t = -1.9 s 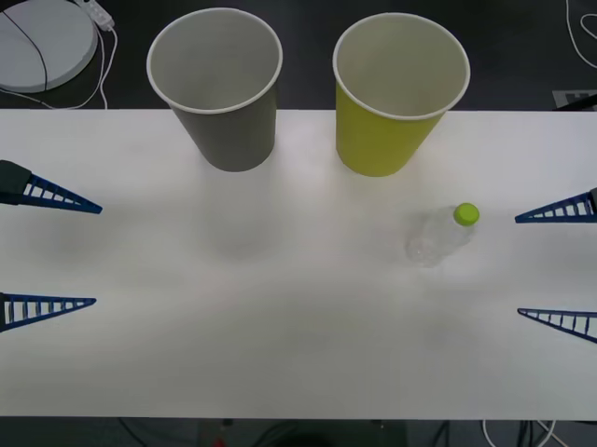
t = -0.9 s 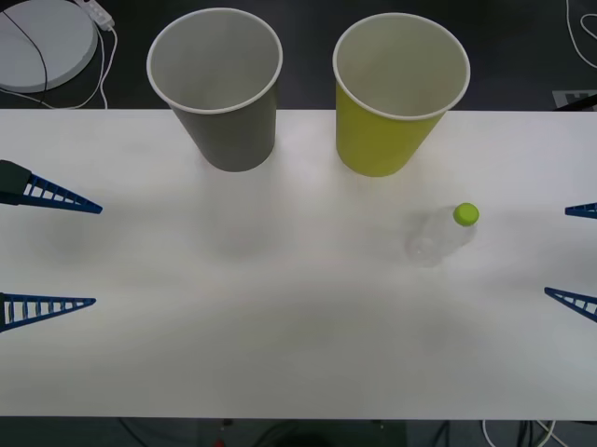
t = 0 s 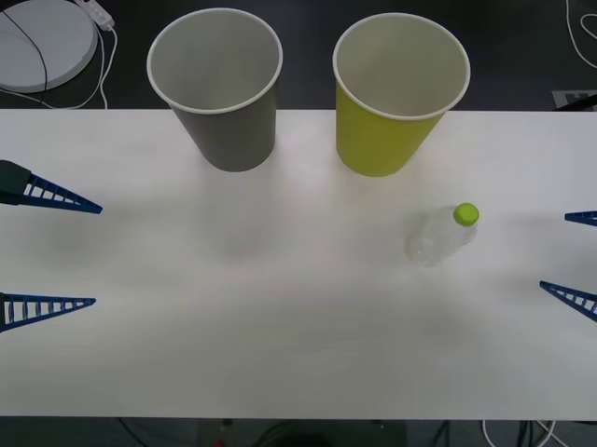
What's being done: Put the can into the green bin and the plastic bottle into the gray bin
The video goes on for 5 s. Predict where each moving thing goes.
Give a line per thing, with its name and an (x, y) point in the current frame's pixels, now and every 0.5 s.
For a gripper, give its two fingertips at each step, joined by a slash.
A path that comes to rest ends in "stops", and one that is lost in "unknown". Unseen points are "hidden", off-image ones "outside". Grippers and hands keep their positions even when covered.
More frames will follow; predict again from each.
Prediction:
clear plastic bottle with green cap: (442, 236) (442, 236) (442, 236) (442, 236) (442, 236) (442, 236) (442, 236) (442, 233) (444, 234) (463, 233) (492, 227)
robot's right gripper: (545, 284)/(567, 220) (527, 282)/(553, 224) (495, 282)/(521, 226) (478, 273)/(506, 219) (458, 265)/(487, 213) (436, 258)/(465, 208) (416, 252)/(445, 204) (419, 237)/(431, 216) (425, 228)/(427, 223) (440, 223)/(443, 218) (474, 220)/(477, 214)

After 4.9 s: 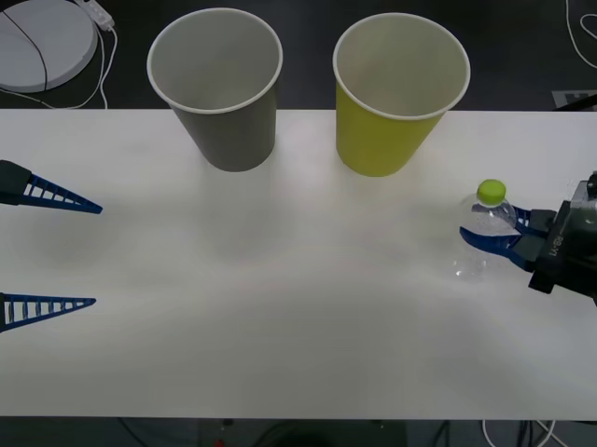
clear plastic bottle with green cap: (482, 232) (519, 215) (556, 195) (566, 171) (550, 134) (527, 90) (495, 42) (445, 14) (378, 4) (316, 0) (265, 0)
robot's right gripper: (464, 222)/(467, 217) (500, 208)/(503, 203) (538, 183)/(541, 178) (553, 157)/(556, 150) (527, 120)/(530, 113) (496, 73)/(499, 67) (471, 20)/(474, 15) outside outside outside outside

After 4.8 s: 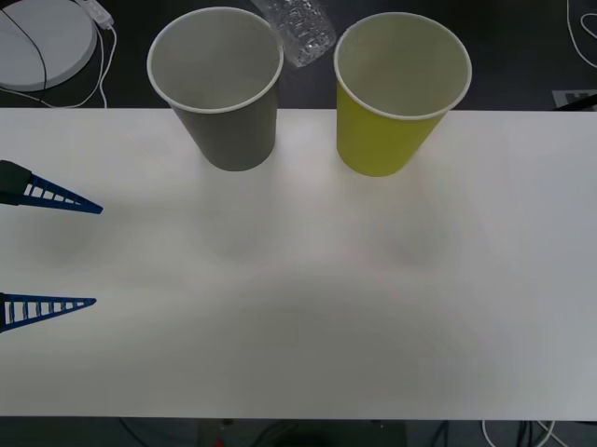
clear plastic bottle with green cap: (280, 0) (242, 0) (223, 0) (213, 0) (222, 58) (237, 84) (236, 86) (237, 90) stops
robot's right gripper: outside outside outside outside outside outside (162, 4)/outside (200, 13)/outside (265, 39)/outside (335, 86)/(341, 26) (400, 146)/(395, 74)

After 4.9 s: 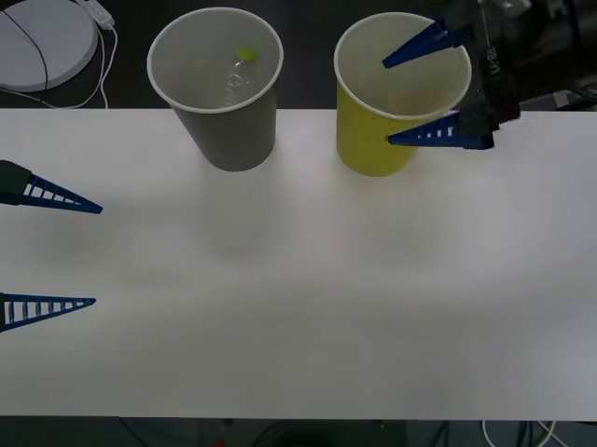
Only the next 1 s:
robot's right gripper: (392, 138)/(388, 68) (446, 195)/(438, 117) (482, 245)/(476, 167)

